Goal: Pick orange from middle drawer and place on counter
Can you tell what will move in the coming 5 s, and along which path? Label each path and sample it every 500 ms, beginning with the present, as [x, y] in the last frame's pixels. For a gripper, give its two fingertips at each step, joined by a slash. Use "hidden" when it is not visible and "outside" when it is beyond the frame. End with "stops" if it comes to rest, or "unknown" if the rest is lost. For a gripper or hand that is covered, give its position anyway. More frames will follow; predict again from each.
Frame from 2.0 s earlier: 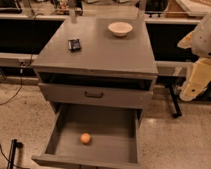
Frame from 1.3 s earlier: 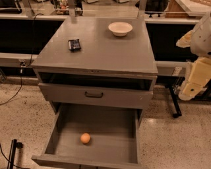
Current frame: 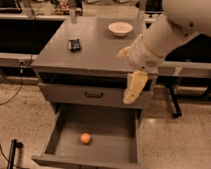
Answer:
robot gripper: [118, 55]/[127, 102] [115, 77]/[120, 124] [107, 86]/[111, 131] [99, 91]/[99, 134] [97, 91]/[97, 132] [91, 102]/[92, 141] [89, 103]/[90, 140] [84, 112]/[86, 148] [83, 114]/[85, 150] [83, 117]/[84, 152] [85, 121]/[83, 153]

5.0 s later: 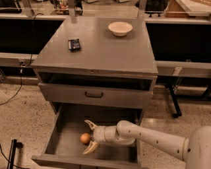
orange: [85, 138] [85, 138] [85, 138] [85, 138] [86, 137] [89, 134] [96, 130] [107, 118] [116, 100] [122, 81] [122, 66]
robot gripper: [85, 121]/[83, 153] [86, 123]/[83, 154] [86, 127]/[82, 150] [84, 132]/[82, 145] [84, 131]/[82, 143] [87, 127]/[86, 140] [92, 124]/[94, 138] [102, 111]/[106, 126] [111, 93]/[115, 108] [117, 74]/[120, 89] [119, 59]/[119, 73]

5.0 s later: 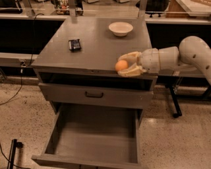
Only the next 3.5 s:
orange: [122, 66] [115, 57] [112, 54] [110, 53] stops
robot gripper: [119, 59]/[119, 73] [113, 50]/[110, 62] [110, 48]/[107, 58] [109, 47]/[105, 57] [110, 45]/[105, 61] [113, 41]/[105, 64] [115, 36]/[106, 64] [123, 27]/[112, 59]

